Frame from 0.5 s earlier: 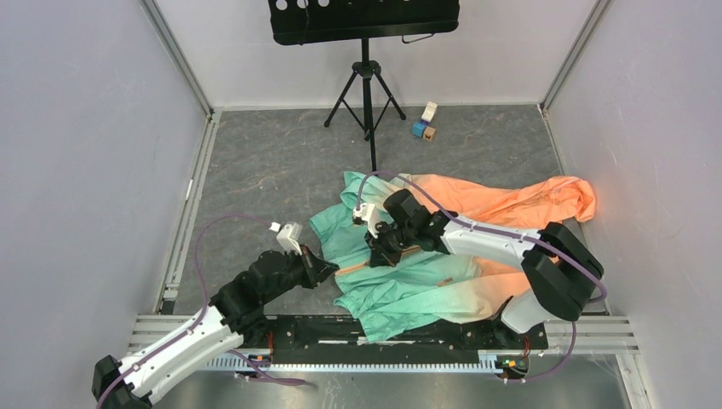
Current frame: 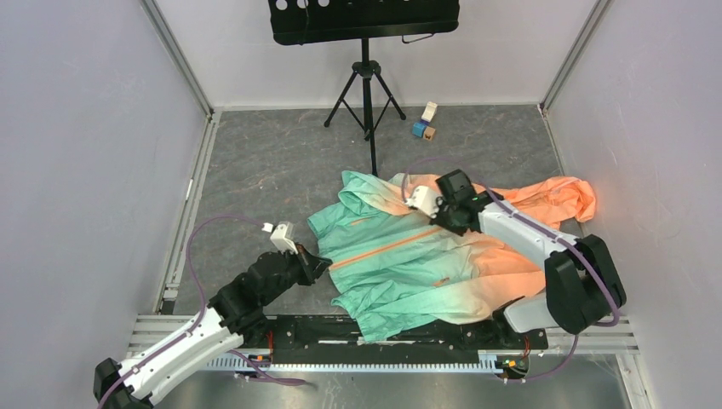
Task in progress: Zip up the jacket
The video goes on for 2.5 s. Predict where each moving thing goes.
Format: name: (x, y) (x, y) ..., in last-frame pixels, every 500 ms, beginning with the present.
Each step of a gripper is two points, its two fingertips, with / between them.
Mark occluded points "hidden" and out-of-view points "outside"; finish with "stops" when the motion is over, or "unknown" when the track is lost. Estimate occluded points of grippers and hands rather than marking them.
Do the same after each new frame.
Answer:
robot's left gripper: (329, 260)/(329, 260) (321, 257)/(321, 257) (322, 254)/(322, 254) (303, 253)/(327, 247) (281, 182)/(309, 184) (227, 125)/(262, 139)
robot's right gripper: (456, 224)/(456, 224) (534, 196)/(534, 196) (554, 196)/(557, 193) (482, 170)/(516, 166) (481, 133)/(518, 125) (519, 125)/(568, 114)

